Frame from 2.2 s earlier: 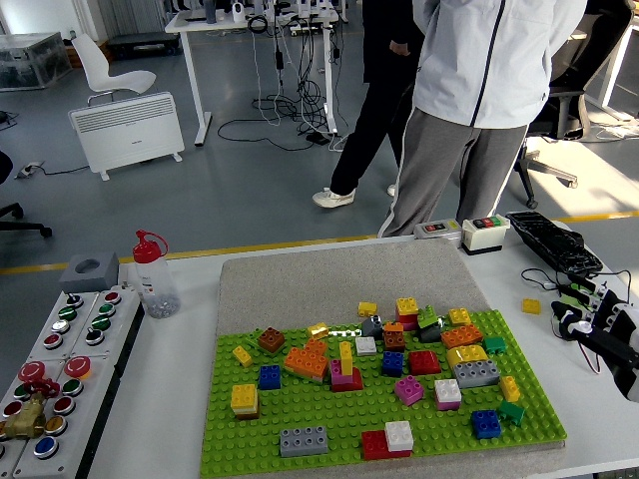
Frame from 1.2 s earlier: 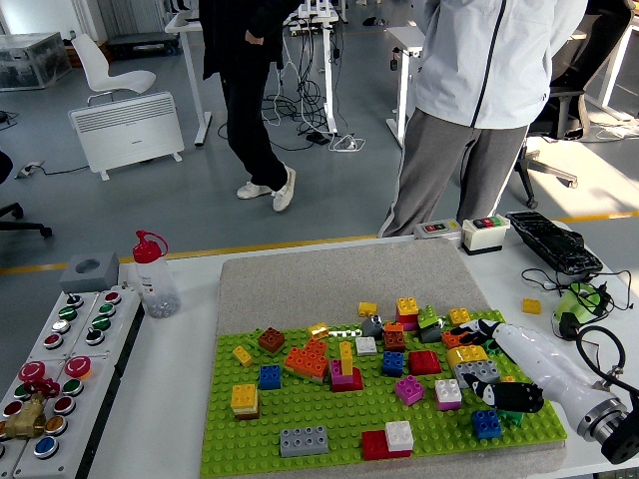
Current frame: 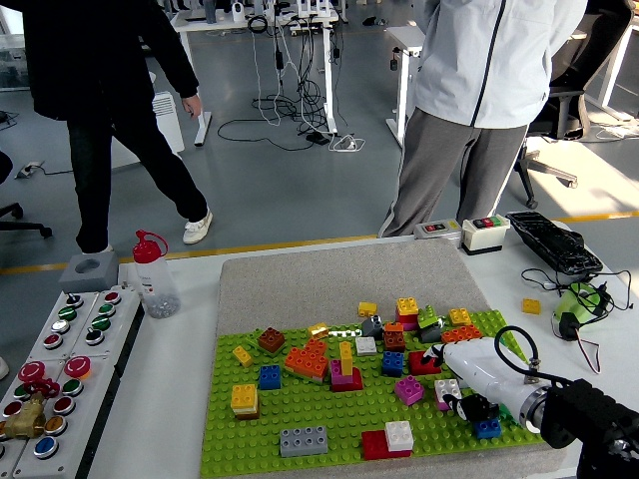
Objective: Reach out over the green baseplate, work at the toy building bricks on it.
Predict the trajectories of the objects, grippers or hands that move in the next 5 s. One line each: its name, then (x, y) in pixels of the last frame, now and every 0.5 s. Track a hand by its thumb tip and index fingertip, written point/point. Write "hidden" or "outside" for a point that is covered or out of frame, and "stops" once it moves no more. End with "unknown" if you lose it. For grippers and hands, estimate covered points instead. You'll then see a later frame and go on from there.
white and pink stacked brick: (447, 394) (447, 394) (447, 394) (448, 395) (449, 395) (447, 395) (445, 379) (426, 368) (400, 403) (384, 419) (368, 423)
white and black robot hand: (445, 397)/(422, 361) (446, 404)/(423, 368) (448, 407)/(426, 372) (450, 407)/(429, 374) (452, 406)/(431, 376) (449, 405)/(430, 377) (446, 391)/(430, 363) (426, 382)/(408, 356) (402, 416)/(382, 387) (385, 431)/(365, 403) (370, 435)/(349, 408)

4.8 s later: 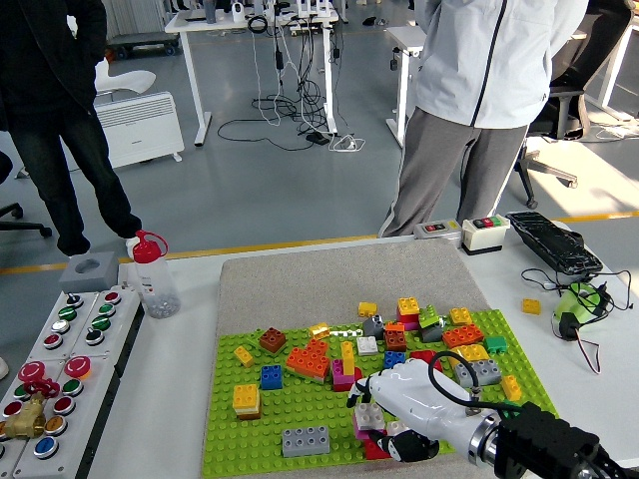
white and pink stacked brick: (368, 420) (368, 427) (373, 430) (377, 431) (377, 432) (379, 433) stops
white and black robot hand: (370, 433)/(349, 405) (370, 439)/(349, 412) (375, 441)/(354, 416) (379, 442)/(358, 417) (379, 443)/(359, 418) (381, 445)/(361, 419) (383, 446)/(362, 421) (382, 443)/(362, 419) (383, 447)/(362, 422) stops

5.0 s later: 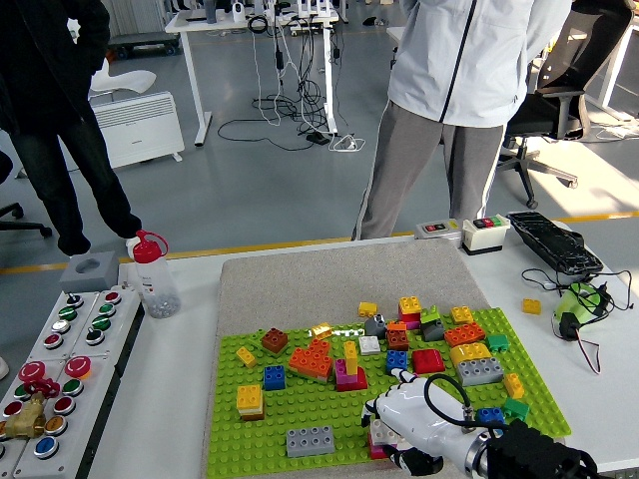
white and black robot hand: (385, 447)/(364, 425) (385, 447)/(365, 424) (385, 448)/(365, 426) (386, 448)/(366, 426) (386, 447)/(360, 416) (388, 451)/(354, 402) (381, 426)/(352, 375) (378, 410)/(361, 383) (378, 421)/(369, 420) (379, 432)/(371, 432) (378, 433)/(370, 434)

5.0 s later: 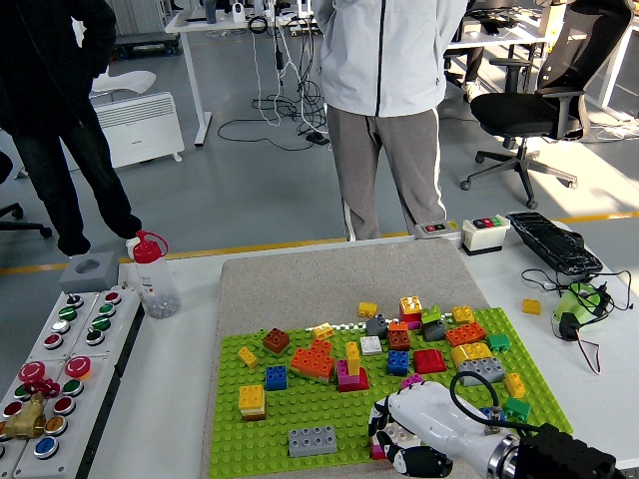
white and black robot hand: (378, 433)/(370, 434) (385, 423)/(377, 424) (411, 358)/(403, 348) (448, 293)/(448, 260) (552, 284)/(523, 255) (598, 274)/(570, 268) (611, 273)/(577, 263) (614, 270)/(579, 259) (613, 267)/(582, 257) stops

